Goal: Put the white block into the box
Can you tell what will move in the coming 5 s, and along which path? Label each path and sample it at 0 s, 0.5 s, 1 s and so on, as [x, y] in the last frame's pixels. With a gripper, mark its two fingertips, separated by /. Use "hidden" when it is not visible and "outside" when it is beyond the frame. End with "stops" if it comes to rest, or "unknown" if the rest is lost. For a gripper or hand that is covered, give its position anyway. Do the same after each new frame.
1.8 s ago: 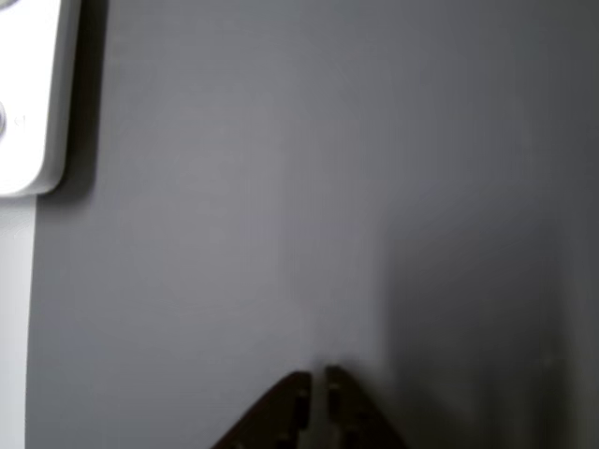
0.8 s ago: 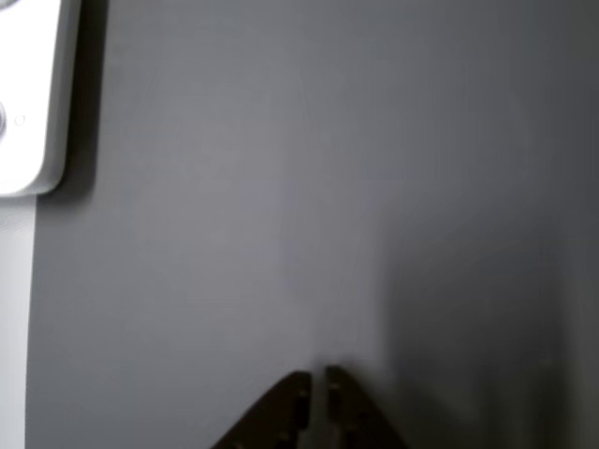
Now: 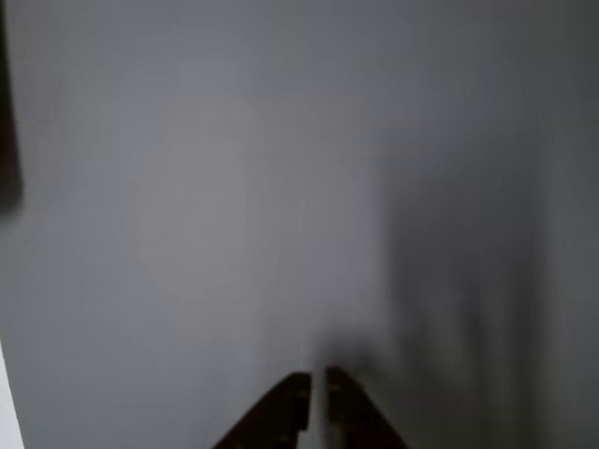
white block: hidden [459, 227] [377, 259] [331, 283] [299, 303] [262, 310] [227, 315] [224, 332] [244, 358] [256, 371] [274, 370]
black gripper: [303, 374]/[332, 369] [303, 375]/[331, 369] [303, 374]/[331, 369] [297, 373]/[331, 369] [289, 372]/[331, 369] [171, 368]/[331, 367] [130, 372]/[330, 367] [136, 372]/[330, 367] [142, 371]/[330, 368] [146, 370]/[331, 368] [199, 367]/[337, 369]

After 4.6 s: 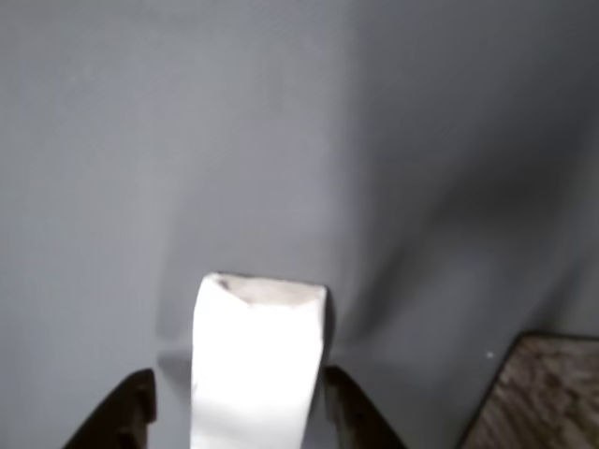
white block: [256, 371] [278, 369] [281, 369] [280, 369] [280, 369] [280, 369] [281, 369] [278, 369] [268, 358] [231, 318] [264, 295]
black gripper: [147, 370]/[331, 368] [212, 366]/[339, 369] [215, 365]/[339, 369] [215, 364]/[339, 369] [215, 364]/[340, 369] [215, 364]/[340, 369] [215, 364]/[340, 369] [211, 364]/[338, 368] [157, 370]/[333, 366] [103, 377]/[332, 366] [87, 382]/[330, 367]

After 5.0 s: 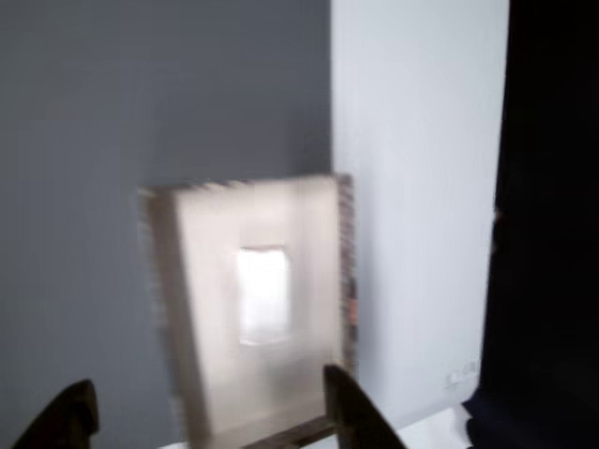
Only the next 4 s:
white block: [264, 295] [470, 387] hidden hidden hidden hidden hidden hidden hidden
black gripper: [87, 382]/[330, 367] [148, 369]/[330, 367] [303, 374]/[331, 369] stops

